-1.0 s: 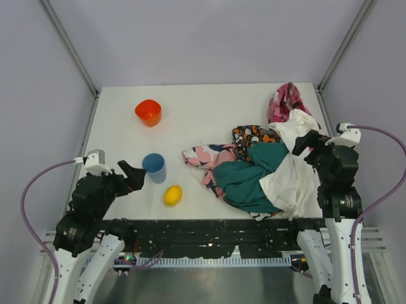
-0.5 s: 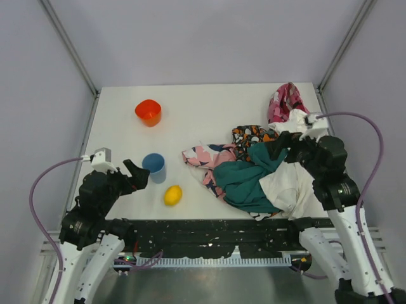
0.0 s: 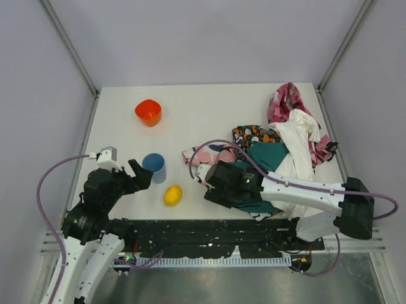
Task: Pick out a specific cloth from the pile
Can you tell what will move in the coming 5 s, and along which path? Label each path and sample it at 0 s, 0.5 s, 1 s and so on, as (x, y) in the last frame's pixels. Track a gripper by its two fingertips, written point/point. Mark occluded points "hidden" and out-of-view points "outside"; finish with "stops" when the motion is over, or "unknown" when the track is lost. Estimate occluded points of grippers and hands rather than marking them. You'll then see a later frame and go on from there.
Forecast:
red cloth: hidden hidden hidden hidden (264, 173) (265, 173) (266, 173) (266, 171) (241, 145) (212, 107) (218, 117)
light pink patterned cloth: (211, 165) (211, 160) (229, 147) (248, 134) (262, 125) (271, 120) (279, 116) (285, 112) (289, 114) (296, 116) (290, 116)
teal cloth: (251, 177) (254, 176) (273, 172) (293, 167) (306, 166) (308, 170) (311, 174) (313, 177) (311, 176) (306, 177) (301, 179)
white cloth: (293, 168) (293, 168) (298, 180) (304, 193) (307, 200) (306, 201) (305, 202) (304, 202) (302, 202) (298, 201) (297, 202)
black and orange patterned cloth: (254, 141) (254, 139) (265, 147) (275, 154) (284, 159) (288, 161) (293, 163) (296, 164) (295, 163) (290, 161) (283, 162)
magenta camouflage cloth: (294, 117) (294, 117) (293, 118) (291, 120) (290, 123) (289, 129) (288, 135) (287, 139) (282, 141) (275, 145) (273, 145)
left gripper: (131, 161)/(152, 173) (133, 160)/(153, 172) (133, 159)/(154, 171) (134, 158)/(154, 170) (150, 158)/(167, 169) (190, 159)/(199, 167) (230, 161)/(231, 166) (253, 160)/(250, 164) (244, 125)/(241, 129) (229, 69)/(225, 74) (212, 74)/(207, 79)
right gripper: (213, 193)/(221, 204) (214, 195)/(224, 205) (244, 174)/(252, 184) (275, 153)/(279, 162) (295, 141)/(298, 149) (301, 143)/(303, 150) (306, 144)/(308, 151) (309, 145)/(311, 151) (306, 145)/(308, 151) (304, 146)/(307, 152) (302, 150)/(306, 156)

